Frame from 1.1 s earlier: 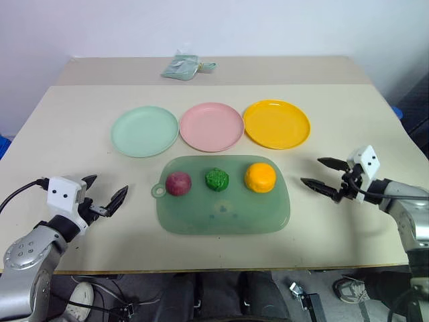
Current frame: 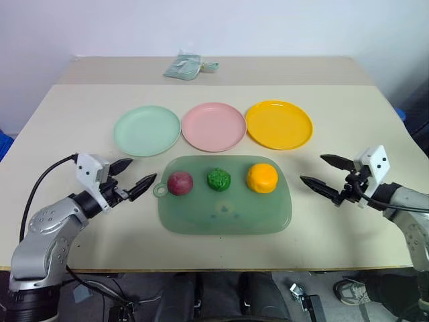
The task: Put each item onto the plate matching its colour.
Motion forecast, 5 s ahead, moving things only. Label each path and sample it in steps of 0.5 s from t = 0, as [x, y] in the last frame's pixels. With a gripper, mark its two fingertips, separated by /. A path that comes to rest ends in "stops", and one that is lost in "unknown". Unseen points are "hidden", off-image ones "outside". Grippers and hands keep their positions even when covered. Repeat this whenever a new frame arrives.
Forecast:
purple round fruit: [180, 183] [181, 183] [184, 172] [196, 132] [220, 133] [228, 138] [226, 139] [222, 138] [217, 138] stops
small green cabbage: [219, 180] [220, 180] [222, 179] [225, 179] [225, 179] [218, 170] [178, 125] [156, 125] [150, 128] stops
orange fruit: [262, 178] [264, 178] [266, 179] [269, 179] [269, 179] [270, 179] [269, 179] [271, 180] [261, 172] [256, 165] [254, 160]
left gripper: [133, 159]/[157, 173] [174, 158]/[190, 183] [175, 164]/[187, 186] [186, 127]/[201, 140] [203, 121]/[221, 141] [217, 154]/[226, 180] [173, 117]/[187, 128] [150, 117]/[170, 122] [181, 150]/[200, 172] [200, 171]/[215, 199] [193, 171]/[209, 197]
right gripper: [320, 156]/[300, 176] [306, 161]/[289, 186] [291, 166]/[276, 192] [289, 167]/[274, 194] [285, 165]/[268, 192] [284, 162]/[266, 188] [280, 157]/[262, 183] [278, 154]/[259, 178] [275, 165]/[263, 179] [268, 165]/[258, 174] [261, 154]/[248, 166]

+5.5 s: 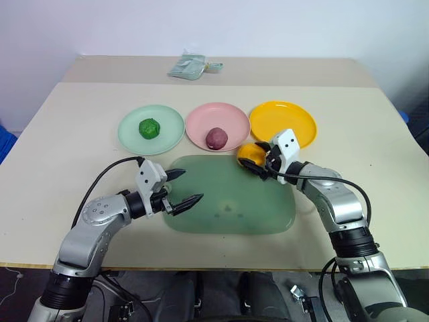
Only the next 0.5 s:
orange fruit: [252, 156] [286, 127]
left gripper: [186, 170]/[204, 195] [173, 167]/[192, 188]
right gripper: [255, 142]/[237, 158] [279, 119]/[265, 124]

